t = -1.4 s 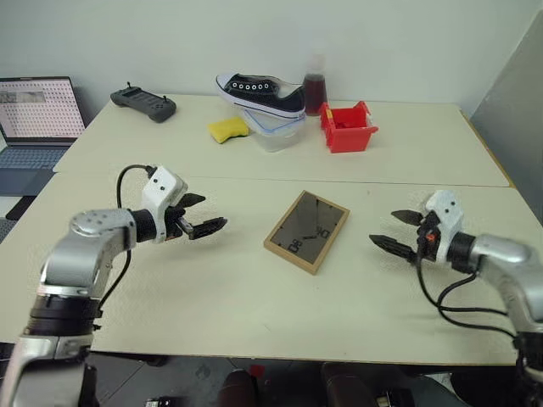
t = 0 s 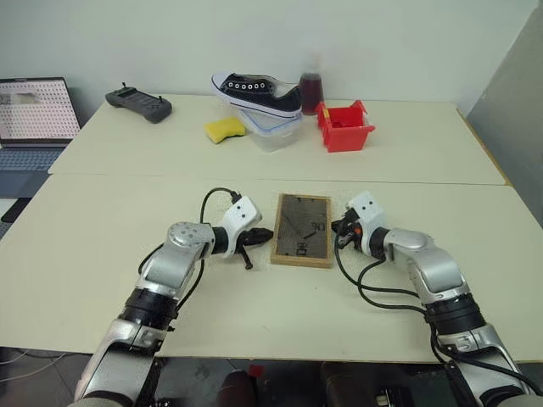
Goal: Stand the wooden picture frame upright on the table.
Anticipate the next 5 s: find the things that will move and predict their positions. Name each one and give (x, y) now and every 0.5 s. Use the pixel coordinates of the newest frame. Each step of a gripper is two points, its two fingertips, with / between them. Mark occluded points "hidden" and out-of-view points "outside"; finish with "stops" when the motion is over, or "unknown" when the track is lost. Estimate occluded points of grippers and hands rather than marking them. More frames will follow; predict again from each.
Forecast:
wooden picture frame: (303, 230) (292, 236) (285, 243) (279, 248) (269, 246) (271, 242) (279, 222) (288, 198) (297, 195) (298, 208) (302, 214)
left gripper: (273, 232)/(273, 235) (263, 250)/(261, 255) (254, 262)/(250, 270) (252, 270)/(244, 280) (264, 268)/(255, 279) (266, 262)/(260, 268) (271, 244)/(268, 249) (279, 223)/(275, 228) (284, 218)/(280, 223) (277, 225)/(273, 230) (281, 230)/(276, 236)
right gripper: (332, 224)/(331, 226) (323, 230)/(323, 233) (320, 237)/(319, 240) (313, 243)/(312, 246) (301, 249)/(300, 252) (324, 237)/(324, 239) (317, 212)/(308, 221) (300, 185)/(281, 203) (311, 183)/(292, 209) (341, 180)/(333, 215) (327, 184)/(329, 211)

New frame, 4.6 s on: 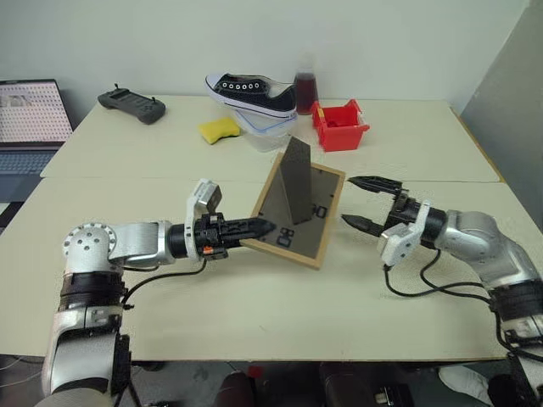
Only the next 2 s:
wooden picture frame: (298, 210) (303, 215) (302, 210) (300, 203) (298, 196)
left gripper: (276, 226)/(271, 231) (283, 231)/(277, 237) (264, 230)/(268, 239) (239, 226)/(255, 239) (214, 221)/(242, 239)
right gripper: (347, 179)/(341, 215) (322, 185)/(326, 209) (316, 200)/(317, 216) (310, 213)/(306, 227) (304, 226)/(295, 238)

